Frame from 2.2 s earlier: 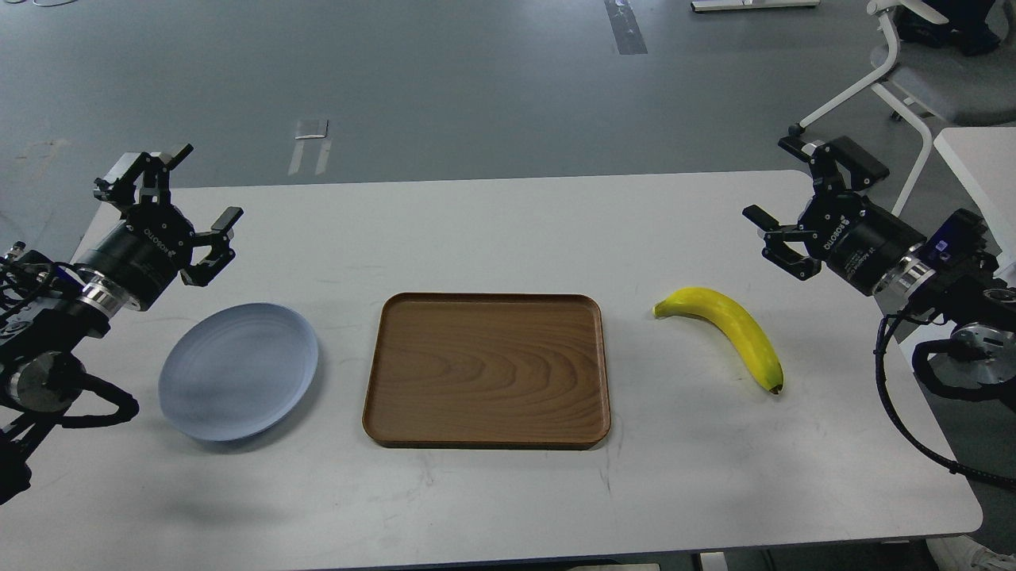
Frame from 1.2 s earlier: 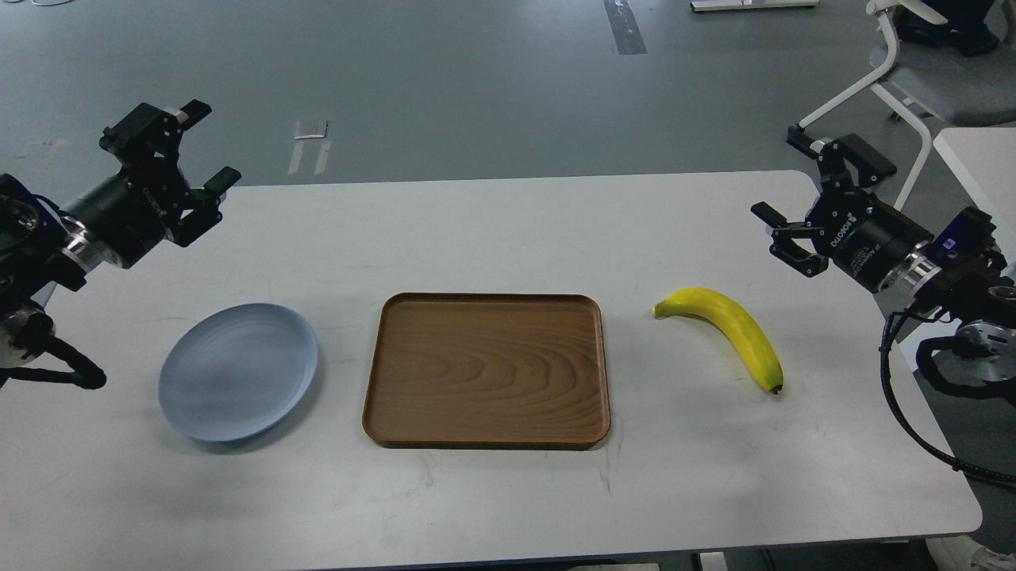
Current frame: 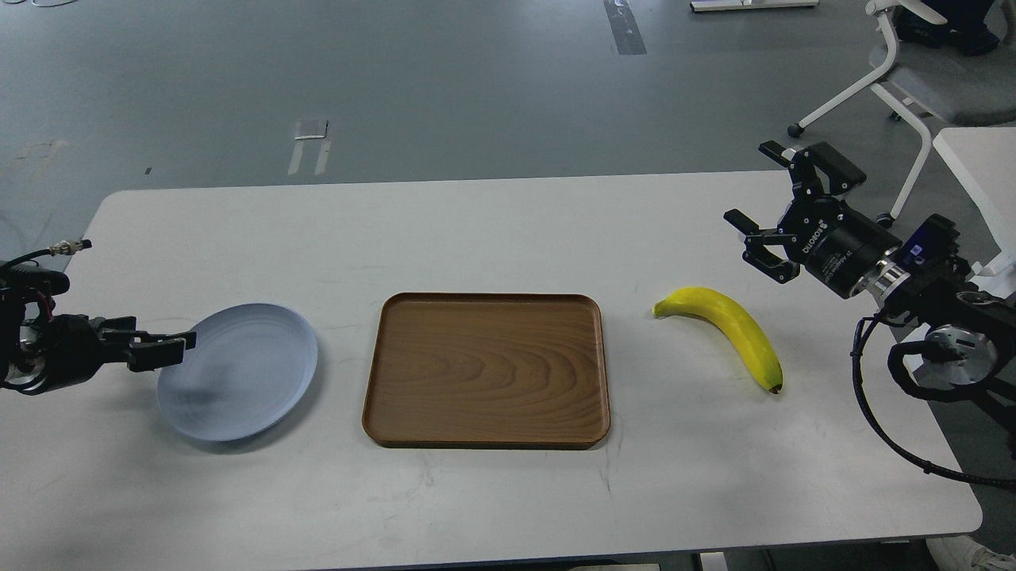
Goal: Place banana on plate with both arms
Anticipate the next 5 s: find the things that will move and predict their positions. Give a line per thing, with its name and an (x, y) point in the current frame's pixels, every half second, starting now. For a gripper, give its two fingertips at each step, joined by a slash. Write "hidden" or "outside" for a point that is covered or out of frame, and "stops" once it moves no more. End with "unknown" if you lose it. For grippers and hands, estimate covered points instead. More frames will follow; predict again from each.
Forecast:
light blue plate: (238, 371) (238, 371) (243, 368) (257, 353) (335, 306) (457, 296) (509, 367) stops
robot's left gripper: (195, 342)/(140, 329) (207, 356)/(161, 348) (190, 359)/(181, 358) (192, 346)/(192, 346) (263, 255)/(263, 255) (419, 248)/(419, 248) (469, 316)/(469, 316) (461, 316)/(461, 316) (476, 321)/(433, 301) (442, 122)/(411, 156) (228, 90)/(267, 153)
robot's right gripper: (769, 148)/(733, 211) (770, 148)/(734, 211) (768, 150)/(732, 213) (766, 152)/(730, 215) (768, 156)/(733, 219) (774, 153)/(738, 216) (786, 147)/(750, 211) (786, 148)/(749, 211) (787, 148)/(750, 211) (787, 149)/(750, 212) (793, 153)/(757, 216)

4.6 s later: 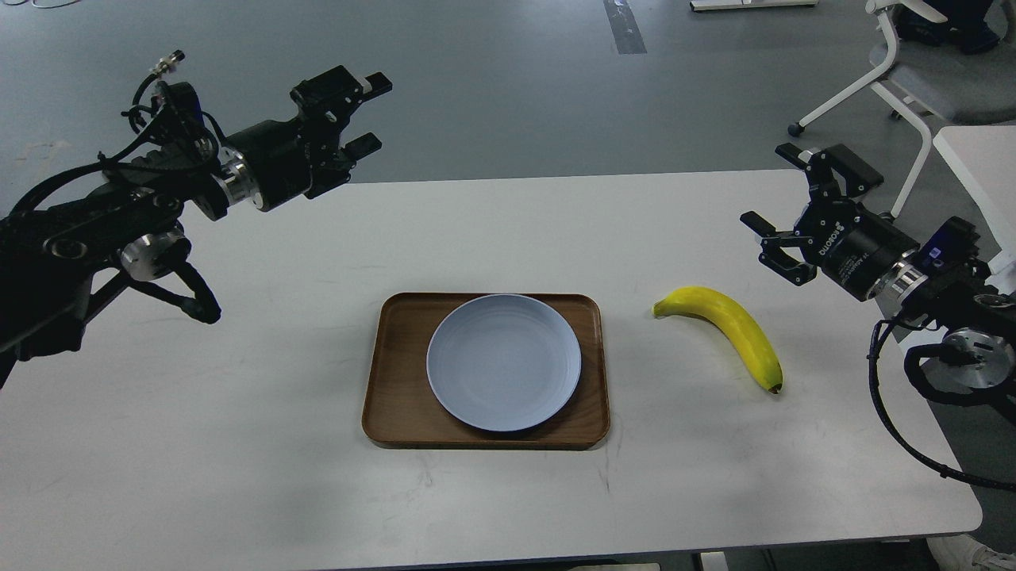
yellow banana: (729, 328) (729, 328) (729, 328) (729, 328) (729, 328) (729, 328) (692, 319) (600, 316) (535, 321) (514, 330) (510, 340)
robot's left gripper: (390, 82)/(380, 136) (204, 114)/(248, 174) (221, 138)/(263, 194) (217, 135)/(259, 192) (218, 129)/(261, 186) (217, 124)/(260, 182) (219, 124)/(261, 182) (222, 116)/(265, 175) (221, 105)/(265, 165) stops
robot's right gripper: (787, 150)/(750, 213) (793, 157)/(758, 220) (770, 158)/(776, 209) (750, 278)/(800, 274) (726, 316)/(773, 302) (731, 336)/(742, 333) (735, 305)/(735, 305) (625, 273)/(625, 273) (551, 327)/(551, 327) (515, 348)/(536, 330) (527, 328)/(569, 301)

